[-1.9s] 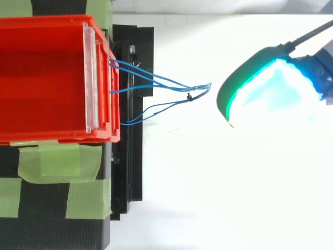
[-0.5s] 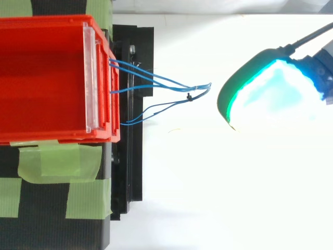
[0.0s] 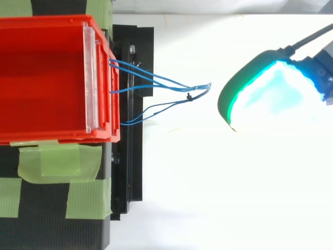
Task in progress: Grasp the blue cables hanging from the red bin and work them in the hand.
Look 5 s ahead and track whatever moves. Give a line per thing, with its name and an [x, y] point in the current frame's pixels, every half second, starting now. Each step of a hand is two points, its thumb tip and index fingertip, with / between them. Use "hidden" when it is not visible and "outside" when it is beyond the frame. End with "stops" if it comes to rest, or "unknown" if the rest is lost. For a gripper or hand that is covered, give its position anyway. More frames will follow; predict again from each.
five-fingered robot hand: outside outside outside outside outside [332, 193]/[226, 108] [332, 177]/[222, 99] [332, 148]/[239, 78] [332, 121]/[228, 53] [332, 109]/[227, 36] [318, 129]/[220, 53]

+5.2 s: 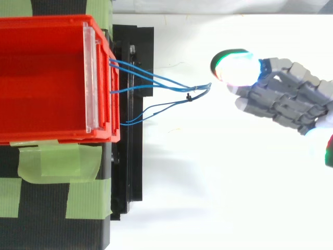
blue cable bundle: [162, 90] [162, 90] [162, 90] [162, 90] [162, 90] [162, 90] [160, 87] [160, 78] [160, 75] [160, 80] [159, 85]
five-fingered robot hand: [307, 142]/[215, 67] [286, 165]/[200, 90] [272, 197]/[192, 128] [280, 170]/[205, 112] [287, 148]/[213, 91] [288, 147]/[212, 88] [267, 151]/[196, 93] [251, 136]/[184, 82] [252, 128]/[187, 76] [257, 132]/[195, 82] [263, 136]/[202, 87]

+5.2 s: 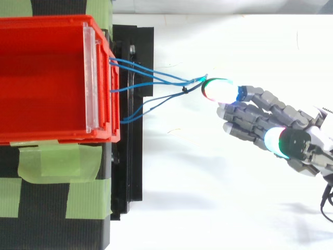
blue cable bundle: [159, 87] [159, 88] [158, 89] [157, 90] [150, 93] [150, 94] [151, 96] [155, 102] [161, 109] [169, 112] [177, 113]
five-fingered robot hand: [265, 138]/[205, 90] [258, 124]/[196, 76] [250, 110]/[187, 63] [242, 96]/[178, 49] [210, 109]/[144, 67] [209, 110]/[143, 69] [205, 116]/[140, 77] [201, 117]/[136, 84] [199, 120]/[132, 92] [197, 126]/[131, 107] [201, 127]/[137, 118]

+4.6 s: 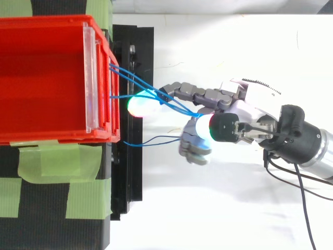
blue cable bundle: [171, 113] [178, 113] [191, 110] [192, 109] [191, 110] [193, 110] [196, 109] stops
five-fingered robot hand: [197, 127]/[131, 110] [202, 127]/[138, 119] [222, 123]/[162, 129] [219, 124]/[170, 140] [209, 135]/[167, 146] [207, 141]/[171, 148] [210, 144]/[179, 147] [211, 147]/[183, 145] [208, 153]/[181, 146] stops

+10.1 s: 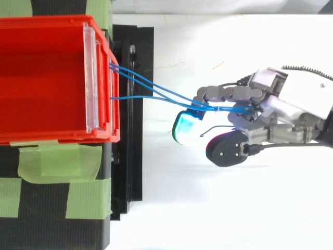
blue cable bundle: [197, 108] [197, 108] [198, 108] [199, 101] [201, 98] [206, 92] [210, 76] [203, 51] [207, 43] [200, 42] [203, 53]
five-fingered robot hand: [208, 153]/[183, 143] [208, 158]/[181, 139] [209, 159]/[181, 137] [190, 141]/[169, 127] [181, 134]/[170, 126] [187, 129]/[182, 128] [189, 101]/[189, 114] [202, 37]/[194, 49] [207, 21]/[199, 35] [186, 15]/[183, 32] [191, 40]/[187, 51]

